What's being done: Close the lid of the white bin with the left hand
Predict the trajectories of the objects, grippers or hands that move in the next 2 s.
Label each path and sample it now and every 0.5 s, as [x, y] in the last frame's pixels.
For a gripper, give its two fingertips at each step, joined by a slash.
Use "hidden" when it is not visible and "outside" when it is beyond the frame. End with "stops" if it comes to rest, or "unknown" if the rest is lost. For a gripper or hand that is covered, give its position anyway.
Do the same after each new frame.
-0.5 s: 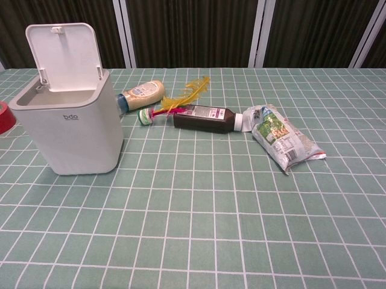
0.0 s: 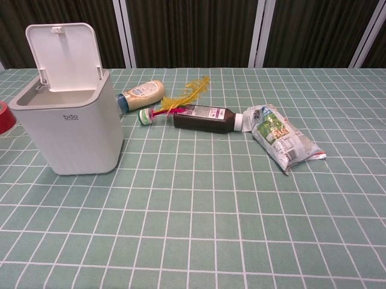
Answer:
white bin lid: [66, 57] [66, 57] [64, 58] [59, 65] [61, 88]
black robot gripper: outside [29, 8]/[4, 40] [63, 23]/[46, 48] [53, 46]/[31, 63] [47, 94]/[8, 97]

